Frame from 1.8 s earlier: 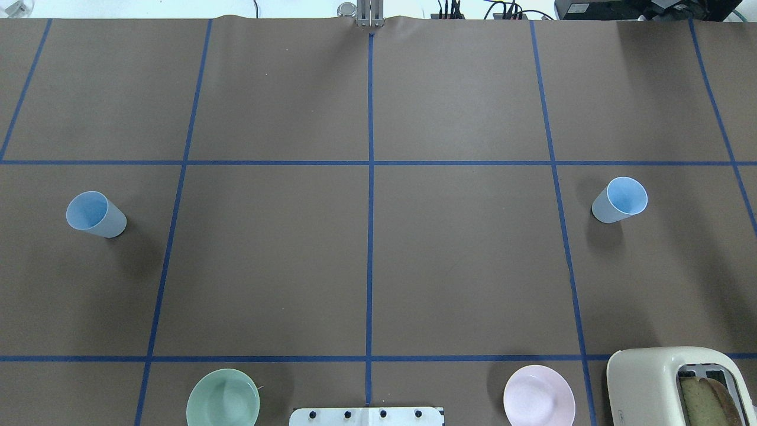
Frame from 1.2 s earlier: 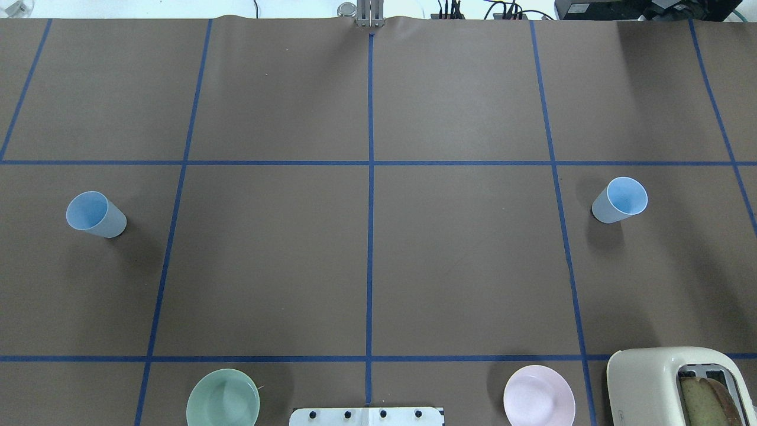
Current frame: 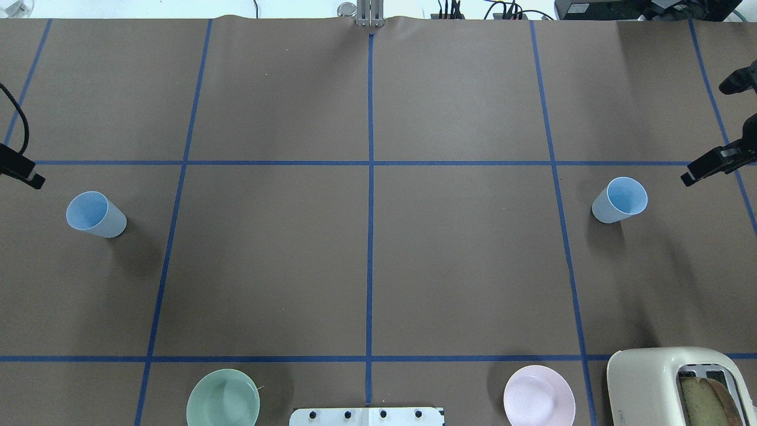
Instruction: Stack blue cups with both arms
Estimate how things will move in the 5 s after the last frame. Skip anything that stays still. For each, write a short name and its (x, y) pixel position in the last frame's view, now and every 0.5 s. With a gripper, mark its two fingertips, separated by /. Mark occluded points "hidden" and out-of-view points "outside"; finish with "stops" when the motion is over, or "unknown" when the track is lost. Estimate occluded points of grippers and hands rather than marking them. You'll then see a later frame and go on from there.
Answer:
light blue cup: (96, 214) (96, 214) (96, 214) (96, 216) (98, 215) (112, 204) (145, 178) (193, 171) (243, 178) (279, 187) (298, 193)
robot's left gripper: outside/(39, 183) (19, 193)/(59, 199) (43, 205)/(79, 210) (61, 210)/(83, 213) (75, 212)/(75, 212) (88, 202)/(89, 202) (118, 177)/(119, 177) (167, 164)/(168, 164) (222, 179)/(223, 179) (262, 188)/(263, 188) (277, 195)/(278, 195)
robot's right gripper: (686, 181)/(723, 169) (676, 184)/(713, 173) (674, 185)/(711, 173) (673, 186)/(711, 174) (673, 186)/(710, 175) (672, 187)/(709, 175) (663, 191)/(700, 179) (651, 190)/(686, 178) (634, 190)/(668, 180) (632, 195)/(660, 186) (627, 194)/(652, 186)

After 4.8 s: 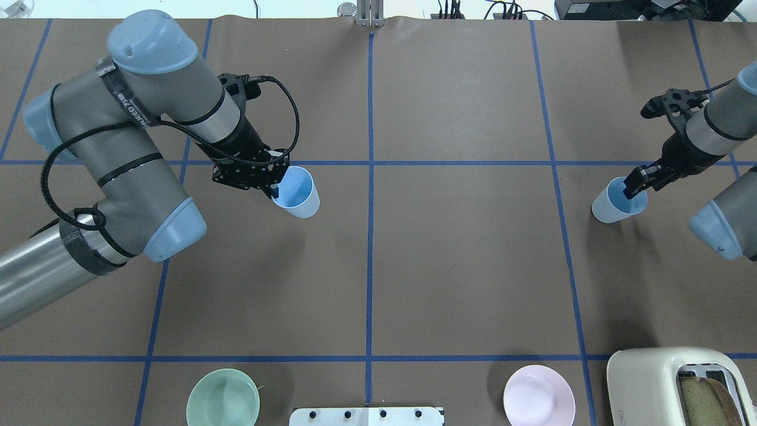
light blue cup: (296, 192) (303, 194) (310, 197) (318, 200) (346, 210) (360, 215) (364, 221) (366, 225) stops
light blue cup: (620, 200) (615, 195) (610, 190) (605, 185) (584, 167) (562, 148) (547, 137) (538, 130) (517, 127) (485, 125) (440, 145)
robot's left gripper: (274, 193)/(275, 193) (282, 196)/(283, 196) (287, 198)/(288, 198) (297, 201)/(297, 201) (328, 212)/(329, 212) (340, 217)/(341, 217) (345, 222)/(346, 222) (347, 225)/(348, 225) (337, 225)/(363, 221) (316, 204)/(358, 199) (247, 168)/(293, 166)
robot's right gripper: (628, 194)/(653, 186) (630, 192)/(643, 188) (632, 187)/(633, 187) (623, 179)/(624, 178) (602, 160)/(603, 160) (581, 142)/(582, 142) (567, 132)/(568, 132) (556, 126)/(558, 126) (543, 119)/(545, 119) (507, 120)/(508, 120) (463, 140)/(464, 140)

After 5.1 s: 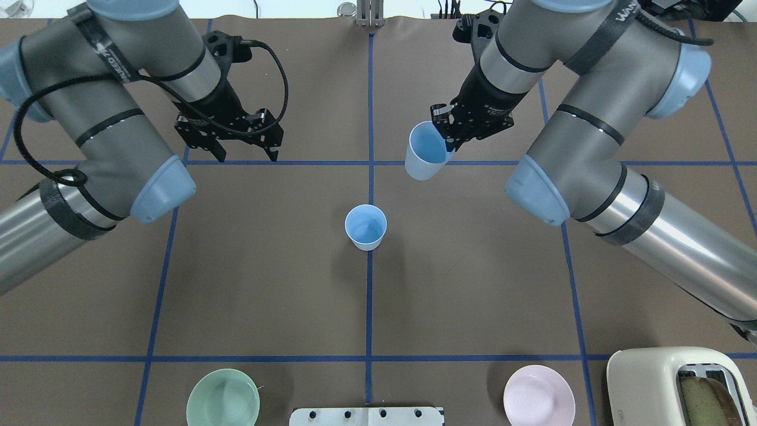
light blue cup: (428, 150) (392, 186) (376, 207) (373, 212) (370, 215) (368, 219) (366, 222) stops
robot's left gripper: (228, 158)/(275, 158) (166, 131)/(212, 134) (131, 120)/(177, 125) (125, 121)/(170, 126) (125, 122)/(170, 127) (124, 122)/(170, 127) (124, 122)/(169, 127) (124, 121)/(169, 126) (106, 109)/(151, 117) (43, 89)/(86, 102) outside/(6, 100)
robot's right gripper: (450, 147)/(452, 147) (412, 183)/(413, 182) (397, 203)/(398, 203) (394, 206)/(395, 206) (392, 211)/(393, 211) (389, 215)/(391, 215) (386, 215)/(390, 214) (374, 213)/(407, 206) (410, 182)/(458, 174) (465, 132)/(513, 128) (551, 90)/(600, 89)

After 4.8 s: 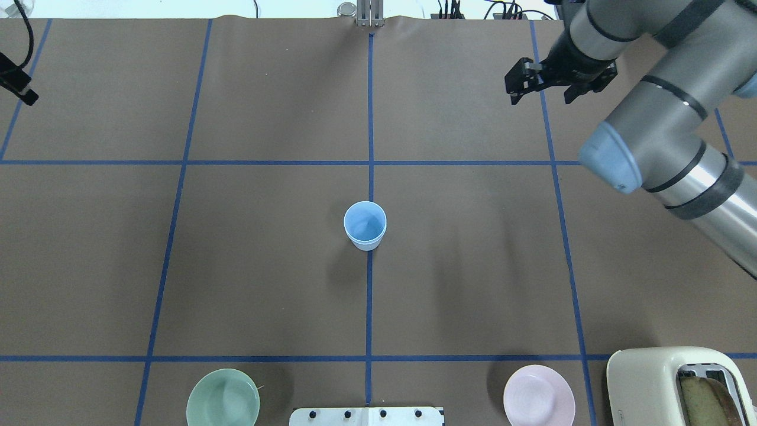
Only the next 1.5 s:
robot's left gripper: outside/(33, 101) outside outside outside
robot's right gripper: (515, 101)/(564, 100) (653, 81)/(704, 79) outside outside

